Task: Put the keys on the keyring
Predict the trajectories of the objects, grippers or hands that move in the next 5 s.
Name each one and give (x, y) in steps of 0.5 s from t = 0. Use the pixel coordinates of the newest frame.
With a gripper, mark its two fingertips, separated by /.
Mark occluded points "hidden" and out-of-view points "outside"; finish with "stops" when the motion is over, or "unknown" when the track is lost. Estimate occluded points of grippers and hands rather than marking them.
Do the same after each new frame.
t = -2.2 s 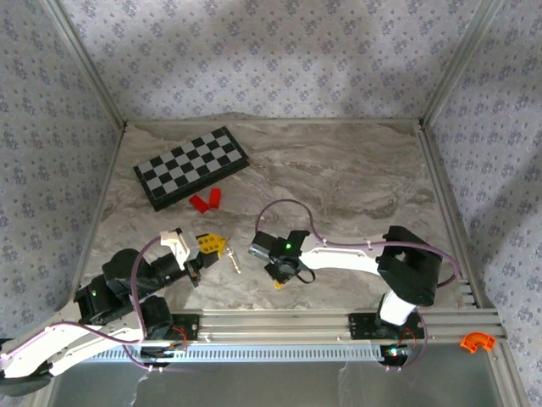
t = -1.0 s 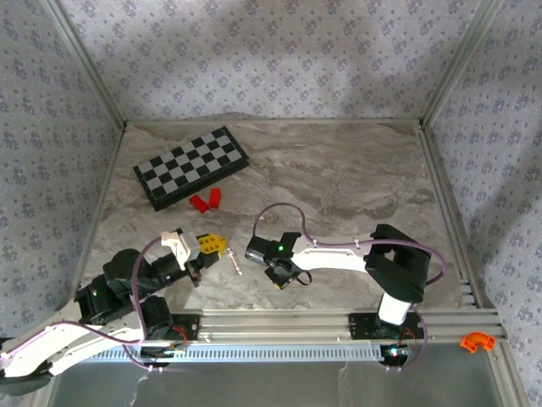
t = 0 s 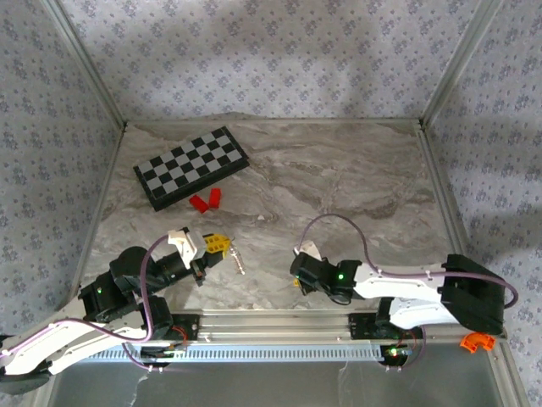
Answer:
robot's right gripper: (305, 272)/(305, 271) (309, 271)/(309, 270) (303, 266)/(316, 261) (312, 264)/(324, 262) (308, 267)/(318, 267) (306, 267)/(313, 267) stops

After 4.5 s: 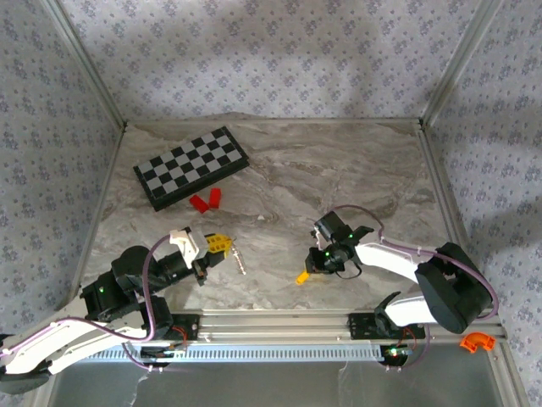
metal keyring holder: (238, 258) (243, 263) (249, 267) (254, 272) (256, 279) stops
key with yellow tag: (304, 276) (300, 270) (296, 264) (292, 259) (274, 266) stops
key with yellow tag: (227, 252) (232, 257) (238, 262) (243, 267) (246, 274) stops
robot's left gripper: (231, 240)/(231, 240) (233, 241)/(233, 241) (240, 246)/(240, 246) (252, 257)/(252, 257) (257, 263)/(257, 264) stops
robot's right gripper: (308, 270)/(312, 270) (310, 270)/(310, 270) (297, 262)/(297, 262) (292, 253)/(292, 252) (274, 261)/(274, 261) (268, 264)/(268, 264) stops

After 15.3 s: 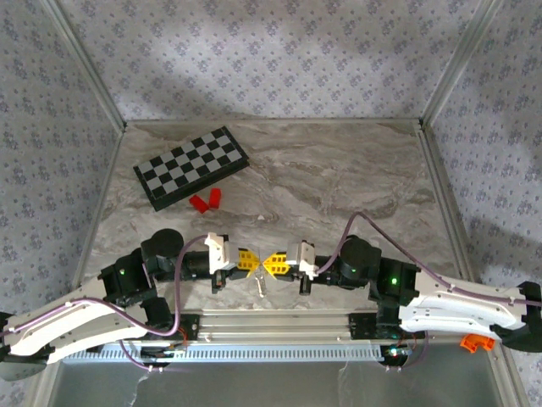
metal keyring holder: (261, 276) (262, 276) (261, 275) (260, 274) (259, 274) (254, 276) (251, 279) (252, 279) (248, 277) (246, 275) (250, 277)
key with yellow tag: (268, 270) (269, 270) (269, 269) (269, 269) (266, 269) (258, 270) (260, 275) stops
key with yellow tag: (252, 271) (252, 270) (252, 269) (252, 268) (249, 268) (242, 270) (240, 273) stops
robot's right gripper: (265, 266)/(265, 265) (266, 265)/(266, 265) (267, 264)/(267, 264) (267, 264)/(267, 264) (267, 269)/(268, 263) (276, 269)/(277, 261) (261, 277)/(263, 262) (258, 276)/(259, 267) (256, 275)/(256, 271) (256, 274)/(257, 274) (261, 273)/(261, 272)

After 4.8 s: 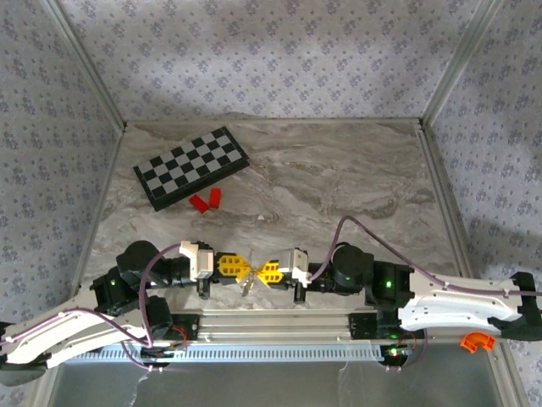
metal keyring holder: (249, 276) (252, 278) (252, 278) (253, 278) (253, 277) (256, 278) (257, 278) (256, 279) (256, 276) (258, 273) (267, 268)
key with yellow tag: (262, 278) (263, 276) (263, 278) (263, 280) (263, 282) (263, 282) (263, 281) (263, 278) (263, 274) (265, 267) (272, 266)
key with yellow tag: (241, 276) (241, 276) (242, 276) (242, 276) (243, 276) (244, 276) (246, 276) (247, 276) (247, 276) (247, 270) (260, 267)
robot's left gripper: (252, 265)/(252, 265) (252, 265)/(252, 265) (252, 265)/(252, 265) (253, 266)/(253, 266) (254, 265)/(254, 265) (254, 263)/(254, 263) (257, 265)/(257, 265) (257, 267)/(257, 267) (258, 266)/(258, 266) (254, 250)/(256, 261) (257, 250)/(259, 262)
robot's right gripper: (258, 274)/(259, 274) (261, 272)/(261, 272) (263, 272)/(263, 271) (264, 273)/(264, 272) (264, 283)/(268, 265) (262, 280)/(265, 263) (261, 275)/(263, 264) (260, 270)/(262, 262) (260, 267)/(261, 267) (264, 262)/(264, 262) (271, 259)/(271, 259)

